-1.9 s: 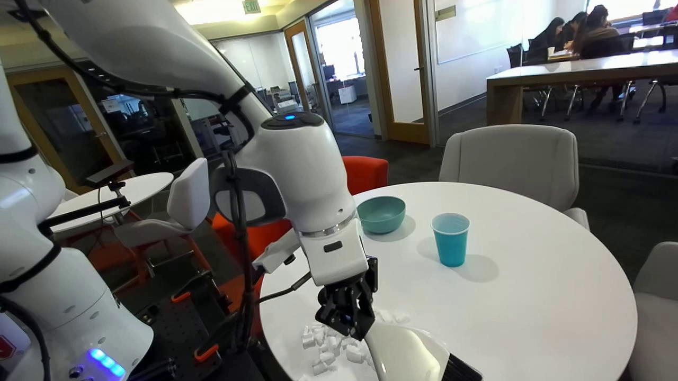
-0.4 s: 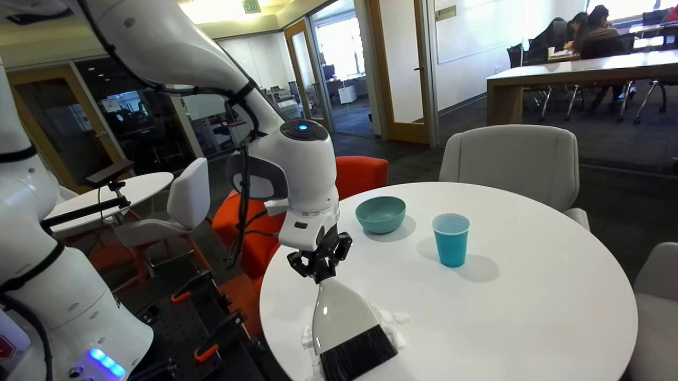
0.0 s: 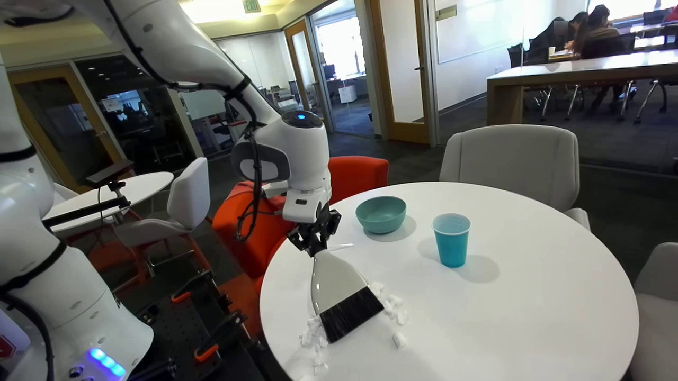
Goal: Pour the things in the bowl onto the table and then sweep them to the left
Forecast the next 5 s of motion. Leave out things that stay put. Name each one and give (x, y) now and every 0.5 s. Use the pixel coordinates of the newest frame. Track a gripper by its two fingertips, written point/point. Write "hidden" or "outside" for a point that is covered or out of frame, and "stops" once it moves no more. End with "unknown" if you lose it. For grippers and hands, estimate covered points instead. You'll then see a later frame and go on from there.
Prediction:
cream hand brush with black bristles: (341, 293) (336, 271) (341, 265) (362, 282) (383, 299) (398, 313) (393, 308) (365, 278) (355, 272) (356, 276) (344, 299)
pile of small white pieces: (347, 321) (344, 308) (344, 308) (344, 308) (344, 308) (344, 308) (344, 308) (337, 301) stops
gripper: (312, 255)/(324, 248) (306, 238)/(316, 231) (310, 231)/(321, 223) (319, 240)/(331, 230) (340, 254)/(353, 243) (356, 268)/(369, 258) (353, 266)/(364, 257) (328, 249)/(337, 241) (318, 244)/(326, 236) (321, 244)/(330, 234) (311, 258)/(323, 248)

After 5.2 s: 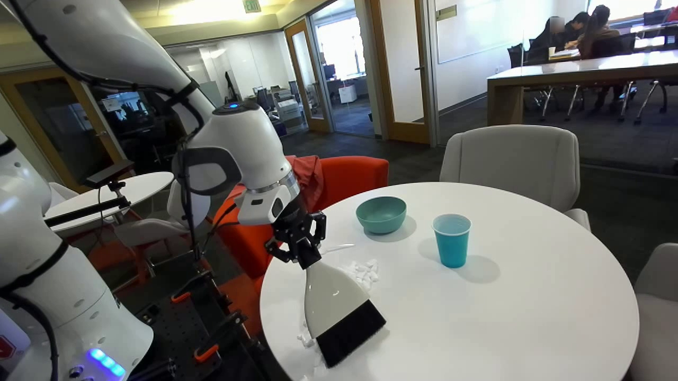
cream hand brush with black bristles: (338, 310) (341, 332) (311, 321) (291, 315) (285, 323) (286, 331) (297, 325) (309, 304) (320, 282) (336, 268) (367, 286)
gripper: (306, 266)/(319, 257) (311, 281)/(327, 273) (289, 260)/(305, 254) (273, 259)/(290, 254) (273, 266)/(290, 262) (275, 273)/(292, 269) (284, 273)/(300, 270) (293, 255)/(308, 252) (301, 235)/(314, 231) (313, 229)/(325, 222) (322, 236)/(335, 227)

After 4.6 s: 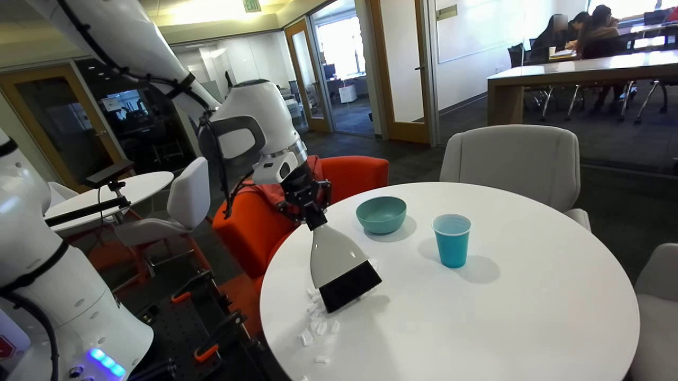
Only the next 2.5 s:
cream hand brush with black bristles: (340, 267) (373, 291) (413, 316) (437, 338) (443, 346) (443, 348)
gripper: (313, 228)/(325, 221) (328, 242)/(341, 232) (365, 270)/(377, 257) (387, 303)/(397, 290) (389, 327)/(397, 315) (377, 308)/(390, 281)

